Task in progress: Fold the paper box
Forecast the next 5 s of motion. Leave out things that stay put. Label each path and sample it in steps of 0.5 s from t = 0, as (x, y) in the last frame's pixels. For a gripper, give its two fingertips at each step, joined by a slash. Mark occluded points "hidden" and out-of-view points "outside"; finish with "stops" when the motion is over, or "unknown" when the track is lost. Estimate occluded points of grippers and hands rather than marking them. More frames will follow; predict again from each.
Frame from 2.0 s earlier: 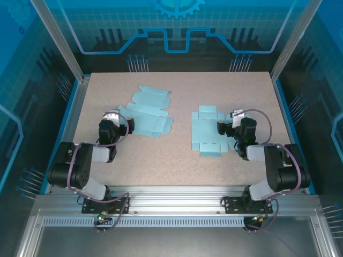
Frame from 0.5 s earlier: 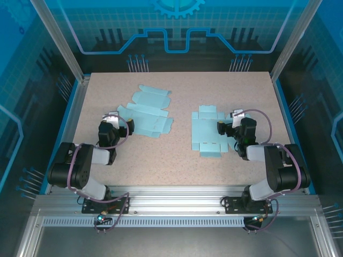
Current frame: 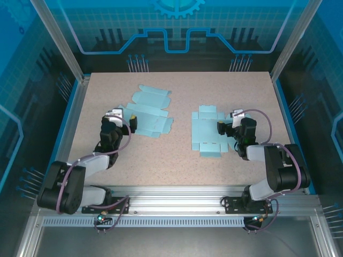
light blue paper box blank: (219, 131) (219, 131) (219, 131) (219, 130) (219, 130) (217, 129) (213, 126) (212, 125) (214, 124) (215, 123) (215, 122)
robot's left gripper: (113, 115)/(132, 116) (122, 112)/(139, 111) (155, 122)/(171, 121) (165, 134)/(180, 132) (165, 135)/(179, 133) (171, 135)/(182, 133) (177, 138)/(187, 135) (181, 136)/(189, 132) (183, 132)/(189, 128) (183, 126)/(187, 123) (180, 122)/(186, 118)
robot's right gripper: (221, 122)/(238, 119) (225, 106)/(244, 107) (219, 134)/(235, 139) (212, 154)/(226, 160) (210, 155)/(220, 161) (209, 155)/(219, 160) (193, 137)/(201, 142) (200, 134)/(210, 138) (207, 132)/(218, 136) stops

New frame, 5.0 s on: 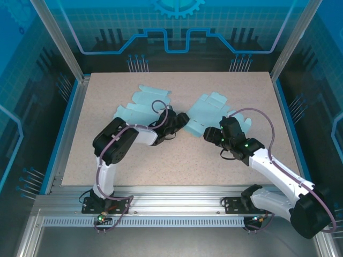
light blue paper box blank: (215, 122) (215, 122) (217, 121) (219, 121) (210, 117) (204, 116) (201, 115) (201, 117) (201, 118) (198, 117) (196, 115)
robot's left gripper: (180, 123)/(186, 118) (180, 131)/(186, 126) (185, 130)/(190, 126) (190, 123)/(190, 123) (177, 110)/(177, 110) (171, 110)/(171, 111) (168, 105)/(168, 105) (168, 105)/(168, 105) (168, 104)/(168, 104) (165, 99)/(168, 108) (171, 73)/(178, 94)
robot's right gripper: (207, 132)/(219, 136) (207, 133)/(219, 137) (208, 132)/(220, 136) (209, 133)/(223, 137) (219, 119)/(232, 123) (219, 103)/(233, 98) (222, 93)/(231, 85) (215, 92)/(219, 87) (215, 96)/(218, 91) (217, 95)/(217, 95) (213, 95)/(213, 94)

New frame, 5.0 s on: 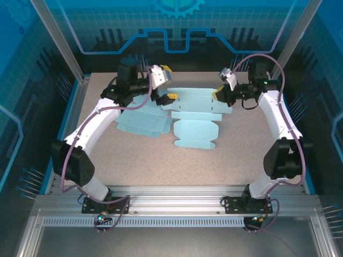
light blue paper box blank: (196, 115) (194, 117) (194, 115) (193, 122) (195, 132) (200, 132) (202, 127) stops
robot's left gripper: (171, 73)/(177, 94) (187, 90)/(188, 103) (187, 95)/(187, 98) (186, 102)/(187, 103) (193, 113)/(193, 114) (197, 112)/(197, 113) (199, 109)/(199, 109) (200, 109)/(200, 109) (199, 108)/(199, 109) (198, 110)/(198, 115) (198, 110)/(199, 116)
robot's right gripper: (213, 95)/(213, 94) (209, 96)/(209, 96) (208, 96)/(208, 96) (209, 102)/(213, 98) (229, 105)/(238, 105) (229, 120)/(237, 123) (226, 116)/(232, 120) (217, 104)/(225, 107) (211, 109)/(218, 112) (212, 109)/(216, 111) (212, 108)/(215, 110)

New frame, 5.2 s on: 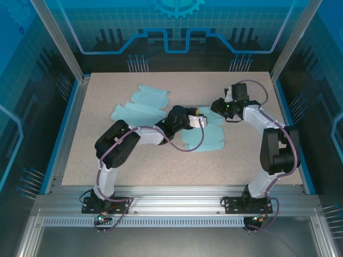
light blue paper box blank: (202, 127) (203, 126) (203, 125) (203, 123) (203, 120) (202, 120) (202, 119) (201, 120) stops
robot's left gripper: (198, 111)/(198, 114) (199, 111)/(199, 111) (199, 108)/(199, 108) (195, 105)/(195, 105) (195, 105)/(195, 105) (195, 105)/(195, 105) (195, 105)/(195, 105) (195, 106)/(195, 106) stops
robot's right gripper: (212, 108)/(215, 110) (213, 107)/(218, 110) (229, 117)/(235, 121) (222, 117)/(227, 120) (218, 112)/(223, 116) (217, 111)/(220, 113) (212, 110)/(215, 112) (211, 112)/(214, 114) (211, 114)/(214, 116) (227, 108)/(231, 112) (234, 95)/(236, 97)

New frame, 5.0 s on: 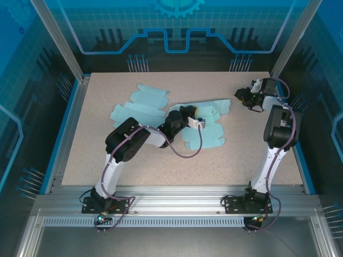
light blue paper box blank: (201, 122) (201, 122) (200, 123) (198, 124) (194, 125) (192, 125) (190, 125) (188, 124) stops
robot's right gripper: (234, 95)/(236, 97) (221, 99)/(223, 102) (219, 106)/(221, 109) (215, 111)/(218, 113) (215, 117)/(218, 119) (214, 119)/(217, 121) (209, 122)/(214, 123) (208, 121)/(214, 123) (202, 123)/(210, 124) stops

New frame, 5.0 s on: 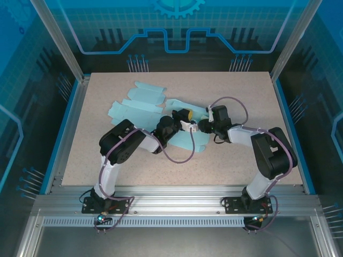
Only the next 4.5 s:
robot's left gripper: (191, 111)/(191, 111) (192, 114)/(192, 115) (188, 98)/(195, 108) (158, 84)/(178, 90) (157, 103)/(173, 103) (161, 108)/(176, 108) (165, 109)/(179, 108) (156, 114)/(170, 110) (152, 130)/(165, 125) (165, 128)/(176, 124)
robot's right gripper: (202, 124)/(208, 123) (205, 121)/(206, 121) (204, 119)/(205, 119) (209, 121)/(210, 121) (210, 117)/(210, 117) (211, 119)/(212, 119) (209, 119)/(210, 119) stops

